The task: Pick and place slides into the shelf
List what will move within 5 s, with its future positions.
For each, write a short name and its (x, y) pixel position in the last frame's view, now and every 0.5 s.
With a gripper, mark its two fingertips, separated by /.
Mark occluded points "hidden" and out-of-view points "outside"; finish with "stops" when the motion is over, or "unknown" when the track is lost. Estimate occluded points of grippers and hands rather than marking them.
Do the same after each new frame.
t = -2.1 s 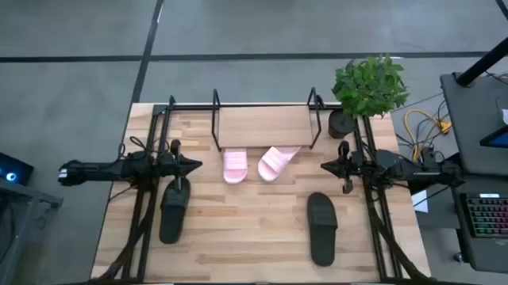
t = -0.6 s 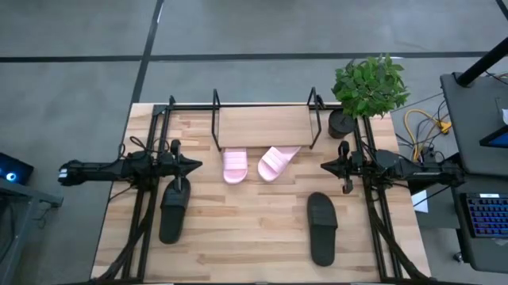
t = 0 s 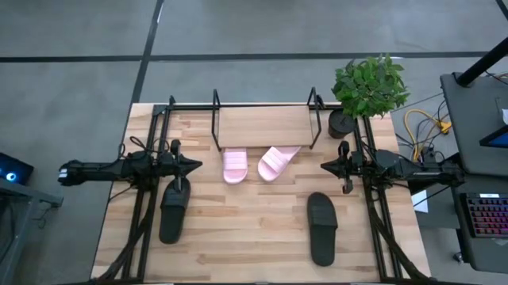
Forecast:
robot's left gripper: (202, 164)/(202, 164) (202, 164)/(202, 164) (202, 164)/(202, 164) (202, 164)/(202, 164) (202, 164)/(202, 164) (197, 155)/(198, 158) (199, 149)/(200, 160) stops
robot's right gripper: (320, 166)/(320, 166) (320, 166)/(320, 166) (320, 166)/(320, 166) (320, 166)/(320, 166) (320, 165)/(320, 165) (324, 160)/(324, 158) (311, 161)/(311, 152) (287, 159)/(289, 152) (278, 170)/(280, 163) (271, 178)/(273, 172) (270, 176)/(273, 168)

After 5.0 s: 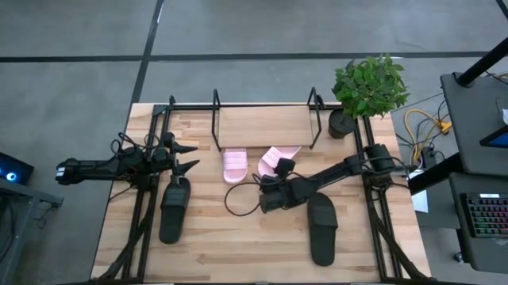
pink slide sandal: (280, 159) (280, 159) (279, 158) (279, 159) (275, 168) (272, 173) (266, 174) (257, 162) (246, 144) (238, 132) (234, 126)
robot's right gripper: (270, 176)/(273, 168) (272, 168)/(275, 160) (274, 164)/(275, 161) (272, 167)/(272, 167) (270, 175)/(270, 174) (269, 176)/(269, 176) (268, 172)/(268, 172) (260, 164)/(260, 164) (243, 145)/(243, 145) (238, 132)/(238, 132) (235, 126)/(235, 126)

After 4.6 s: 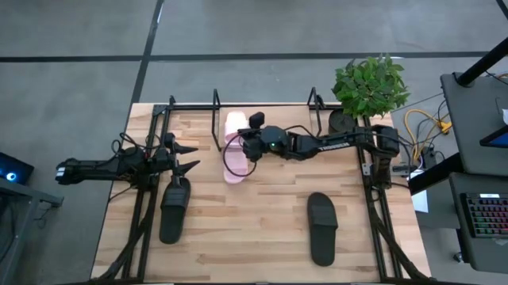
robot's right gripper: (238, 132)/(238, 132) (234, 125)/(234, 125) (230, 129)/(230, 129) (232, 130)/(232, 129) (234, 131)/(234, 128) (233, 131)/(233, 124) (233, 131)/(233, 123) (230, 132)/(230, 124) (234, 146)/(234, 137) (238, 166)/(237, 158) (240, 170)/(239, 162)

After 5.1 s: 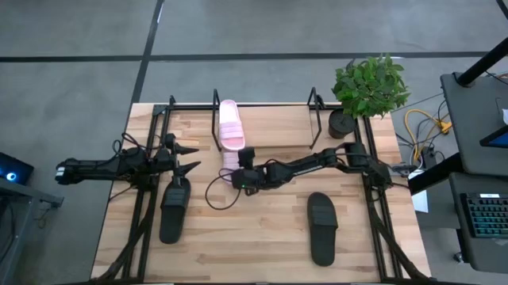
pink slide sandal: (234, 160) (234, 159) (235, 159) (237, 166) (240, 177) (246, 162) (252, 147) (256, 133) (251, 126) (254, 124) (256, 127)
robot's right gripper: (240, 170)/(239, 162) (240, 166)/(239, 160) (241, 164)/(241, 164) (243, 173)/(243, 173) (246, 184)/(246, 184) (251, 181)/(251, 181) (258, 155)/(258, 155) (255, 134)/(255, 134) (256, 125)/(256, 125) (260, 123)/(260, 123) (261, 124)/(261, 124)

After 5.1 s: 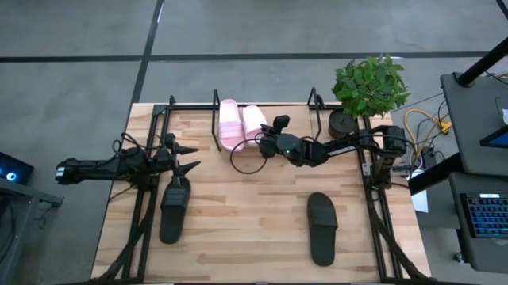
robot's right gripper: (261, 125)/(261, 125) (261, 128)/(262, 126) (262, 134)/(264, 128) (259, 138)/(261, 131) (253, 150)/(253, 142) (252, 148)/(251, 141) (254, 141)/(254, 138) stops

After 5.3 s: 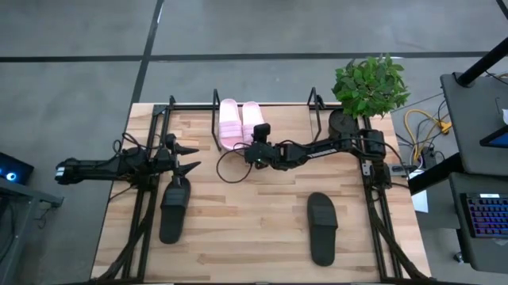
black slide sandal: (175, 210) (175, 210) (175, 210) (175, 210) (175, 210) (175, 210) (175, 209) (175, 207) (175, 209) (179, 208) (196, 192)
robot's left gripper: (200, 152)/(202, 162) (200, 152)/(201, 162) (205, 163)/(204, 174) (200, 171)/(200, 181) (191, 192)/(191, 202) (176, 194)/(178, 205) (173, 198)/(175, 207) (174, 194)/(176, 203) (175, 196)/(176, 201) (175, 196)/(175, 196) (197, 179)/(197, 179)
robot's right gripper: (252, 141)/(252, 135) (253, 142)/(255, 134) (262, 152)/(265, 144) (273, 149)/(276, 143) (275, 147)/(277, 142) (274, 147)/(277, 142) (274, 147)/(277, 142) (274, 147)/(277, 142) (275, 147)/(277, 142) (275, 146)/(277, 142) (273, 154)/(274, 150)

